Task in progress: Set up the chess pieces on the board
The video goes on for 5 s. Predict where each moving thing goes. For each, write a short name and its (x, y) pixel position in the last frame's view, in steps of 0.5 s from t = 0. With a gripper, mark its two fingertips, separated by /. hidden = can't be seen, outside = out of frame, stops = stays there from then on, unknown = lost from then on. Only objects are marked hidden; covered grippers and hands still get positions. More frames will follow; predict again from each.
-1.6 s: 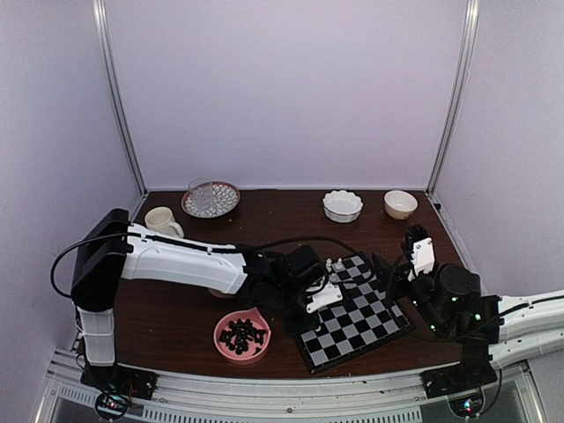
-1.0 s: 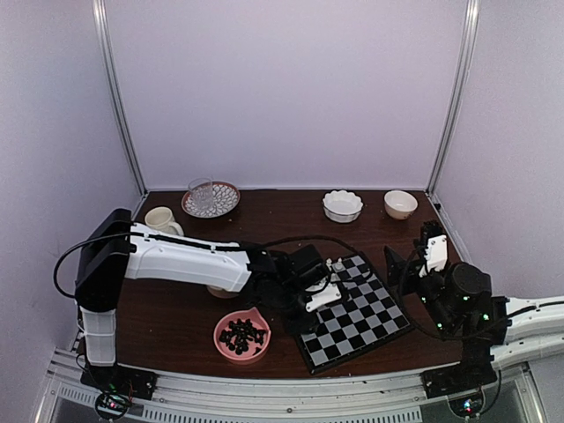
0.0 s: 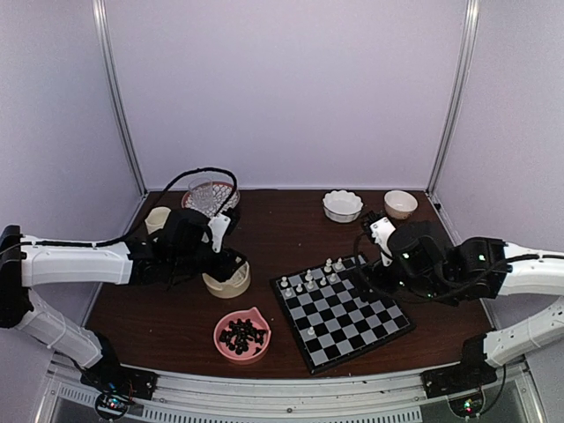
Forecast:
left gripper: (238, 267)/(246, 258) (231, 262)/(238, 254) (223, 257)/(229, 249) (225, 259)/(231, 251) (226, 260)/(232, 251) (227, 260)/(233, 252) stops
right gripper: (352, 283)/(347, 273) (335, 303)/(328, 294) (317, 322)/(310, 314) (316, 334)/(306, 327) (314, 333)/(308, 328) (317, 326)/(314, 322) (330, 305)/(326, 301) (346, 275)/(342, 271) stops

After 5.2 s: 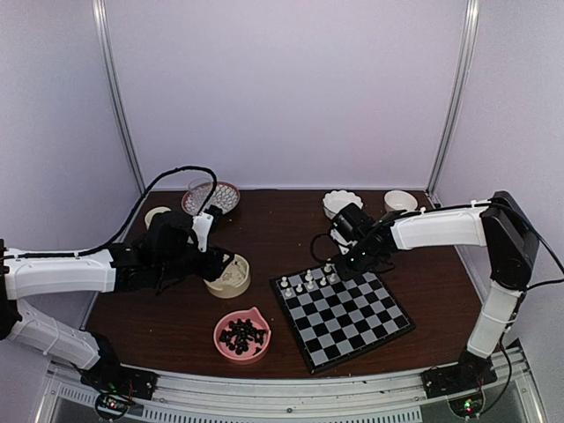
left gripper: (227, 263)/(234, 256) (227, 267)/(234, 258) (226, 276)/(235, 264) (231, 275)/(239, 267) (234, 274)/(241, 268) (231, 273)/(236, 269) (227, 272)/(231, 268) (225, 268)/(232, 263) (222, 266)/(233, 261) (222, 267)/(236, 260) (223, 270)/(240, 261)
right gripper: (345, 278)/(340, 273) (348, 272)/(342, 266) (353, 259)/(348, 252) (354, 256)/(349, 248) (354, 254)/(349, 246) (354, 253)/(348, 245) (352, 253)/(347, 245) (350, 253)/(346, 246) (347, 257)/(343, 250) stops

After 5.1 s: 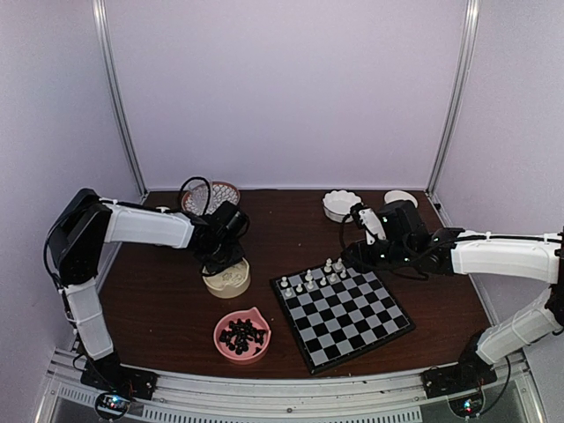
white rook: (227, 276) (227, 276) (227, 276) (227, 276) (227, 276) (227, 275) (227, 273) hidden (269, 256) (286, 272) (288, 277)
white chess piece: (231, 276) (231, 276) (231, 276) (231, 276) (231, 276) (230, 275) (228, 273) hidden (264, 260) (283, 275) (285, 279)
left gripper: (223, 271)/(241, 262) (222, 273)/(239, 265) (222, 274)/(237, 267) (220, 273)/(234, 268) (222, 273)/(233, 270) (224, 273)/(231, 272) (224, 271)/(230, 270) (231, 261)/(235, 259) (266, 261)/(269, 257) (283, 278)/(285, 275) (285, 282)/(287, 279)
right gripper: (345, 258)/(341, 251) (345, 258)/(341, 251) (345, 258)/(341, 251) (346, 258)/(342, 251) (347, 258)/(342, 251) (347, 258)/(343, 251) (347, 258)/(343, 251) (345, 258)/(340, 251) (329, 267)/(325, 259) (300, 284)/(298, 276) (295, 277)/(293, 270)

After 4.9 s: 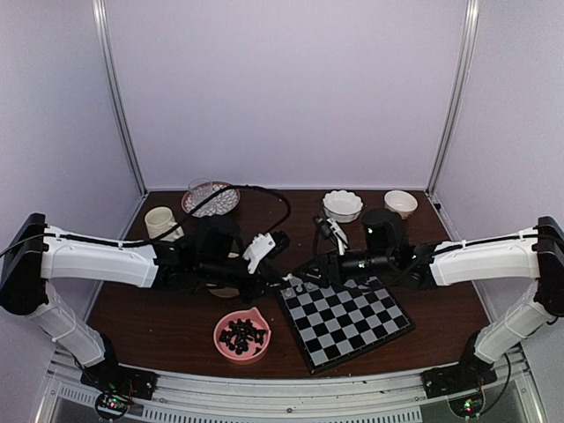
white rook: (288, 277) (287, 278) (287, 280) (287, 281) (286, 281) (284, 281) (286, 280) (287, 278) (291, 277) (337, 254) hidden
white chess piece: (285, 278) (285, 279) (285, 282) (285, 282) (283, 282) (281, 283) (282, 291) (283, 299) (280, 319) stops
left gripper: (285, 282)/(286, 278) (285, 284)/(287, 279) (285, 285)/(287, 280) (285, 285)/(287, 280) (281, 288)/(284, 279) (276, 290)/(279, 279) (276, 291)/(279, 280) (276, 293)/(279, 281) (276, 293)/(279, 281) (263, 277)/(269, 268) (253, 268)/(260, 260)
right gripper: (295, 277)/(293, 270) (292, 282)/(290, 275) (288, 285)/(287, 277) (286, 283)/(286, 279) (286, 283)/(286, 279) (286, 282)/(286, 278) (288, 281)/(288, 277) (290, 279)/(290, 276) (294, 278)/(294, 274) (340, 255)/(339, 252) (353, 248)/(350, 245)

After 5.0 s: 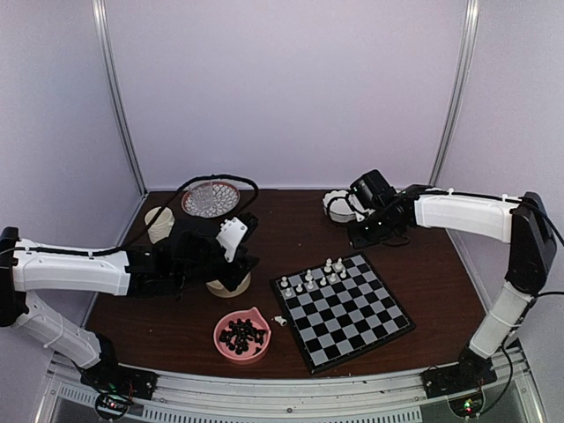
left gripper: (252, 268)/(259, 259) (251, 268)/(258, 260) (250, 269)/(257, 261) (249, 268)/(256, 260) (238, 262)/(245, 253) (221, 253)/(227, 244) stops
right gripper: (354, 248)/(351, 244) (357, 253)/(353, 250) (360, 258)/(355, 256) (362, 258)/(355, 255) (346, 263)/(338, 257) (310, 297)/(303, 290) (296, 322)/(287, 315) (290, 326)/(281, 318) (286, 328)/(277, 319) stops

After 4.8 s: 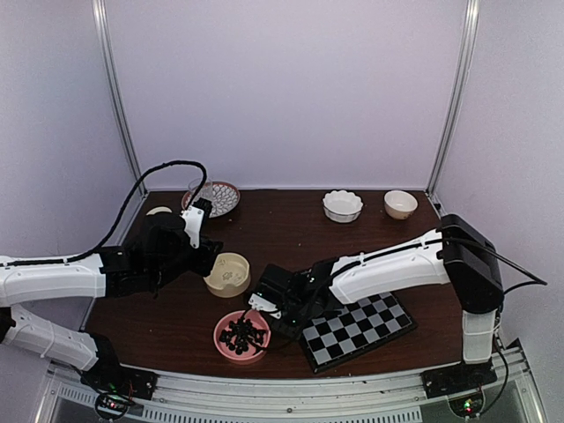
white chess piece: hidden hidden (285, 301) hidden hidden (292, 290) (292, 289) (292, 290) (292, 292) (280, 276) (284, 262)
left gripper: (217, 252)/(223, 243) (219, 253)/(225, 245) (227, 260)/(234, 251) (261, 265)/(266, 258) (277, 279)/(281, 270) (289, 287)/(292, 277) (290, 290)/(293, 281) (291, 289)/(293, 284) (290, 290)/(292, 286) (278, 273)/(280, 270) (282, 261)/(286, 257)
right gripper: (283, 328)/(279, 322) (285, 324)/(281, 319) (287, 310)/(285, 305) (294, 303)/(292, 299) (294, 298)/(292, 294) (294, 292)/(293, 288) (294, 292)/(293, 287) (294, 293)/(293, 287) (295, 298)/(294, 286) (312, 292)/(310, 281) (341, 283)/(338, 272)

